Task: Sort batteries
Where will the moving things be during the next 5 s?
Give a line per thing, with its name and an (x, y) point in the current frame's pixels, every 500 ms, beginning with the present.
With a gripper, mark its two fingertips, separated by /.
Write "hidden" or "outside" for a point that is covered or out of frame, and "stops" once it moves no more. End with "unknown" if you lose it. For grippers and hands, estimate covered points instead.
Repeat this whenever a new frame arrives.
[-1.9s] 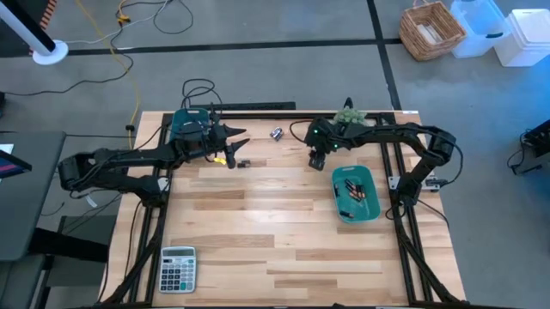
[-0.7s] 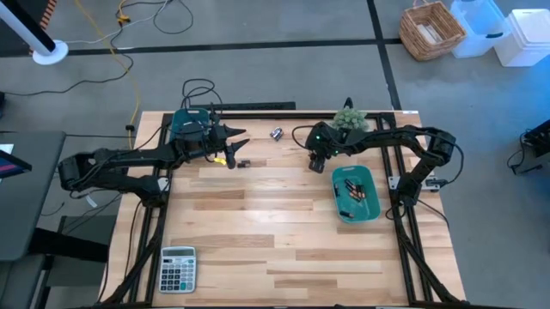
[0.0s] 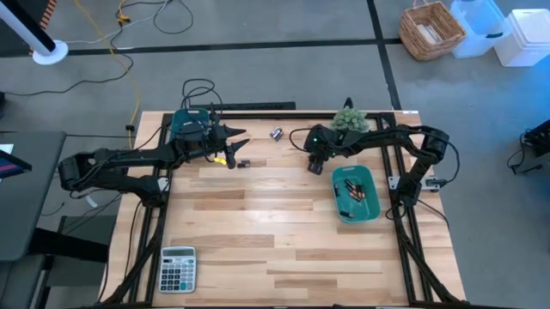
black and copper battery: hidden hidden hidden hidden hidden (300, 160) hidden hidden hidden hidden (363, 204)
robot's right gripper: (308, 158)/(311, 149) (309, 159)/(311, 153) (309, 159)/(309, 157) (306, 160)/(307, 159) (299, 162)/(299, 161) (296, 160)/(296, 158) (311, 175)/(310, 174) (335, 179)/(335, 177) (350, 180)/(353, 175) (331, 174)/(334, 164) (308, 163)/(311, 154)

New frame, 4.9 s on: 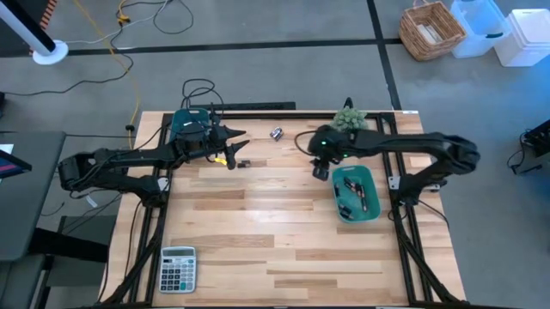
black and copper battery: hidden hidden hidden hidden hidden hidden hidden (295, 169) (293, 184) (288, 178) (294, 182)
robot's right gripper: (310, 163)/(312, 154) (310, 157)/(313, 148) (315, 160)/(318, 151) (315, 160)/(318, 152) (314, 165)/(317, 158) (313, 165)/(313, 164) (304, 166)/(305, 165) (295, 170)/(294, 169) (293, 189)/(293, 189) (288, 179)/(288, 178) (299, 185)/(298, 184)

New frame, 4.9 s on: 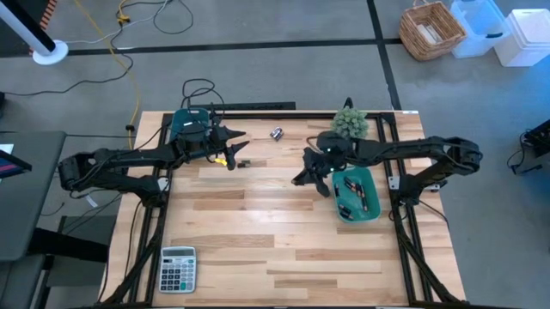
black and copper battery: (294, 182) hidden hidden hidden (341, 183) stops
silver battery: hidden hidden (330, 150) (330, 150) hidden hidden hidden hidden hidden (284, 155) (269, 148)
robot's right gripper: (294, 183)/(294, 183) (324, 178)/(324, 177) (349, 180)/(352, 176) (333, 176)/(337, 167) (320, 158)/(325, 150) (323, 155)/(329, 148) (324, 154)/(329, 148) (322, 156)/(323, 156) (314, 160)/(314, 160) (288, 160)/(288, 160) (273, 150)/(273, 150)

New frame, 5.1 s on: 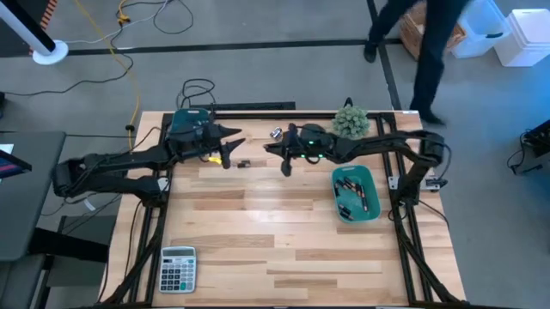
silver battery: (266, 147) (226, 141) (206, 137) (203, 135) (204, 133) (203, 131) (201, 121) (200, 117) (198, 121) stops
robot's left gripper: (242, 131)/(246, 138) (226, 127)/(230, 135) (221, 126)/(225, 134) (211, 122)/(217, 128) (191, 119)/(199, 122) (194, 122)/(201, 123) (194, 119)/(201, 123) (203, 124)/(209, 130) (203, 122)/(209, 128) (205, 122)/(209, 127) (205, 122)/(207, 124)
robot's right gripper: (266, 150)/(266, 150) (226, 142)/(226, 142) (203, 143)/(203, 143) (203, 139)/(203, 139) (204, 134)/(204, 134) (204, 132)/(204, 132) (203, 120)/(204, 119) (204, 115)/(204, 115) (202, 121)/(202, 121) stops

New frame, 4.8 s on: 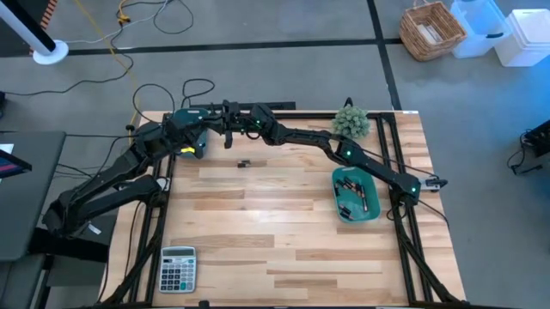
robot's left gripper: (205, 122)/(207, 124) (202, 121)/(204, 123) (193, 120)/(196, 122) (187, 119)/(194, 121) (191, 119)/(199, 122) (197, 121)/(204, 125) (215, 133)/(220, 140) (234, 144)/(236, 150) (246, 146)/(247, 152) (243, 153)/(243, 159) (242, 157)/(242, 163)
robot's right gripper: (201, 123)/(201, 123) (202, 123)/(202, 118) (209, 112)/(209, 104) (212, 107)/(211, 99) (216, 103)/(215, 94) (225, 113)/(225, 104) (248, 112)/(249, 103) (286, 117)/(289, 108) (323, 121)/(328, 112) (346, 128)/(352, 120) (349, 129)/(355, 122)

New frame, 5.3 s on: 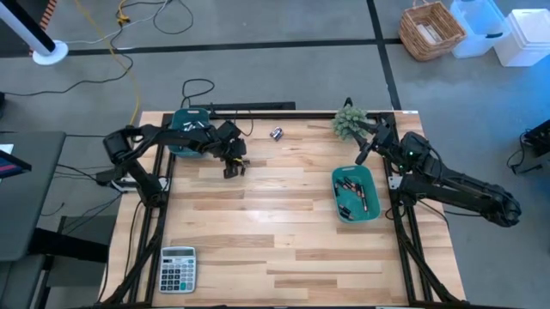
black battery: (246, 161) (246, 161) (251, 156) (265, 152) (291, 160) (316, 168) (335, 175) (344, 182) (350, 191) (352, 203) (354, 212)
robot's left gripper: (242, 159)/(242, 165) (243, 159)/(243, 163) (245, 157)/(245, 159) (262, 151)/(262, 153) (282, 155)/(283, 157) (310, 164)/(310, 166) (337, 179)/(336, 181) (344, 184)/(343, 186) (342, 176)/(340, 187) (327, 162)/(326, 171) (280, 151)/(283, 159)

